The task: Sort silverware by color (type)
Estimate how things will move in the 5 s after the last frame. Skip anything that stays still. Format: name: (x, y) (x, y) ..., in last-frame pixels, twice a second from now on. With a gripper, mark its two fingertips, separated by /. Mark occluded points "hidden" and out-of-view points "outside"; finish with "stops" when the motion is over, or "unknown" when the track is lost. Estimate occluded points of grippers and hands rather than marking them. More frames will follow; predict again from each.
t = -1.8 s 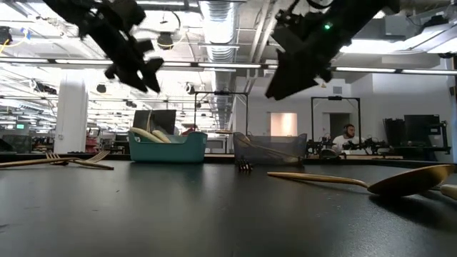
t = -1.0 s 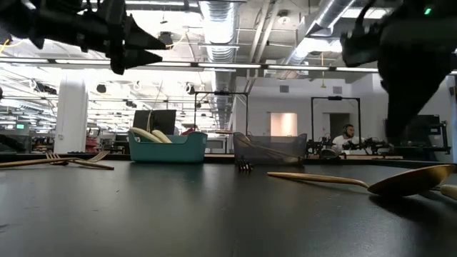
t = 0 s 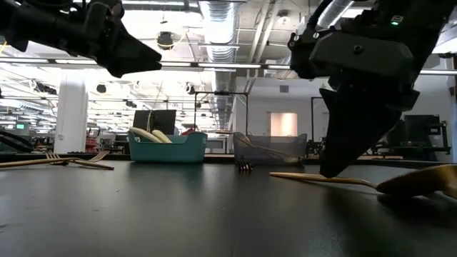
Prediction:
gold spoon: (377, 181) (402, 182) (412, 181) (419, 181) (419, 181) (419, 181) (381, 172) (313, 119) (287, 120) (273, 137) (269, 146)
left gripper: (161, 67)/(161, 57) (161, 69)/(162, 59) (160, 71)/(161, 61) (159, 73)/(161, 63) (159, 75)/(160, 65) (158, 77)/(159, 67) (158, 75)/(160, 66) (157, 78)/(160, 70) (146, 96)/(151, 87) (134, 116)/(140, 107) (123, 127)/(131, 121)
right gripper: (328, 178)/(321, 172) (357, 160)/(351, 156) (373, 181)/(368, 176) (376, 171)/(369, 166) (395, 174)/(388, 170) (404, 187)/(398, 183) (386, 180)/(382, 176) (315, 124)/(312, 121) (288, 123)/(286, 121) (276, 139)/(274, 137) (284, 140)/(282, 137)

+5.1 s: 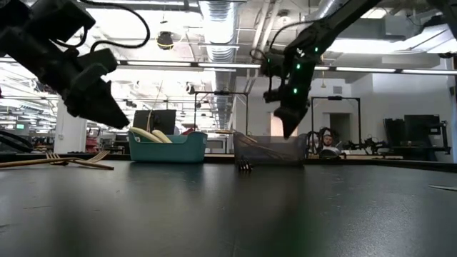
gold fork: (51, 161) (51, 161) (49, 161) (32, 134) (14, 107) (0, 85) hidden hidden hidden hidden hidden
left gripper: (121, 128)/(129, 123) (69, 151)/(80, 151) (61, 164)/(64, 162) outside outside outside outside outside (69, 99)/(73, 96) (70, 127)/(73, 125) (70, 156)/(73, 154)
right gripper: (287, 139)/(285, 136) (273, 106)/(271, 104) (277, 113)/(274, 111) (268, 105)/(265, 103) (260, 98)/(256, 96) (253, 91)/(249, 89) (255, 87)/(251, 84) (268, 81)/(263, 77) (314, 69)/(309, 63) (325, 71)/(321, 66) (337, 72)/(332, 68)

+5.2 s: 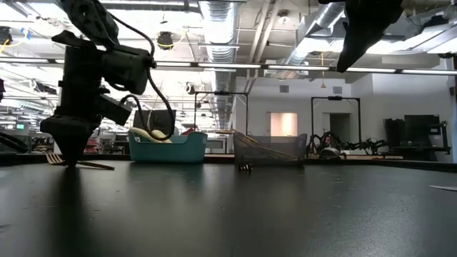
gold fork: (78, 163) (84, 162) (87, 118) (51, 45) hidden hidden hidden hidden hidden hidden hidden
gold fork: (244, 165) (244, 165) (244, 165) (244, 165) (244, 165) (244, 165) (244, 165) (244, 165) (244, 165) (247, 165) (238, 133)
left gripper: (71, 168)/(74, 166) (80, 166)/(83, 165) (89, 119)/(94, 118) (38, 54)/(42, 49) (45, 57)/(50, 51) (53, 60)/(58, 54) (68, 68)/(74, 61) (111, 90)/(115, 87) (120, 93)/(124, 89) (124, 94)/(128, 90) (132, 82)/(135, 76)
right gripper: (341, 73)/(337, 69) (333, 73)/(328, 69) (291, 70)/(286, 67) (283, 64)/(278, 61) (276, 89)/(270, 85) (270, 115)/(262, 110) (263, 138)/(254, 134) (252, 155)/(244, 151) (248, 163)/(242, 160) (247, 167)/(239, 165) (238, 133)/(230, 131)

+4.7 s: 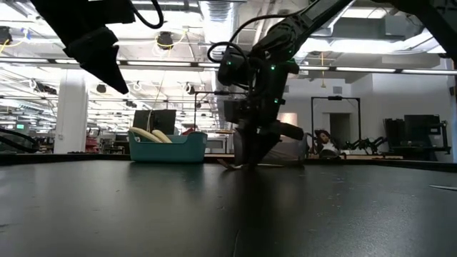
gold fork: (248, 165) (231, 112) (213, 59) (203, 29) (204, 34) (204, 38) hidden hidden hidden hidden hidden
left gripper: (125, 94)/(129, 91) (136, 73)/(139, 66) (147, 52)/(149, 42) (160, 36)/(162, 25) (178, 28)/(179, 19) (195, 19)/(196, 13) outside outside outside (73, 54)/(78, 50) (115, 62)/(120, 57)
right gripper: (250, 168)/(239, 166) (230, 110)/(223, 107) (210, 51)/(207, 47) (198, 19)/(198, 15) (200, 28)/(200, 23) (201, 36)/(201, 31) (220, 18)/(219, 13) (253, 27)/(250, 22) (306, 68)/(301, 63) (398, 106)/(392, 102) outside

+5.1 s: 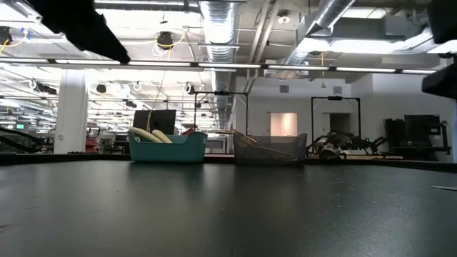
cream-handled knife: hidden hidden (456, 185) (456, 183) (456, 182) (453, 181) (439, 182) (429, 183) (440, 183) (421, 174) (300, 117)
left gripper: (126, 64)/(131, 59) (133, 67)/(137, 61) (138, 69)/(143, 63) (138, 70)/(143, 62) (138, 70)/(143, 61) (142, 70)/(148, 59) (145, 74)/(149, 63) (147, 78)/(151, 67) (146, 79)/(150, 69) (150, 77)/(154, 65) (173, 62)/(176, 49)
right gripper: outside outside outside outside (444, 176)/(427, 171) (446, 179)/(428, 173) (418, 178)/(400, 173) (397, 171)/(378, 169) (408, 157)/(388, 156) (408, 182)/(387, 170) (286, 116)/(279, 113)

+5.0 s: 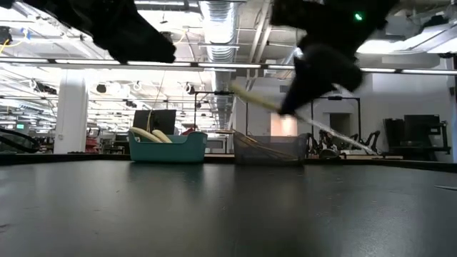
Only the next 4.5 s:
cream-handled knife: (300, 117) (255, 89) (246, 85) (217, 84) (173, 93) (166, 117) (159, 141) stops
silver-bladed knife: (456, 188) (456, 188) (456, 188) (456, 188) (456, 188) (456, 188) (456, 188) (456, 188) (456, 188) (446, 193)
left gripper: (173, 62)/(176, 49) (202, 63)/(211, 49) (213, 65)/(222, 54) (195, 65)/(200, 59) (164, 69)/(169, 65) (165, 73)/(172, 65) (166, 77)/(175, 66) (177, 49)/(180, 38) (175, 53)/(179, 43) (176, 54)/(181, 41)
right gripper: (286, 116)/(279, 113) (246, 89)/(241, 85) (237, 84)/(232, 80) (239, 75)/(234, 71) (268, 69)/(264, 65) (331, 88)/(326, 83) (393, 106)/(388, 101) outside outside outside

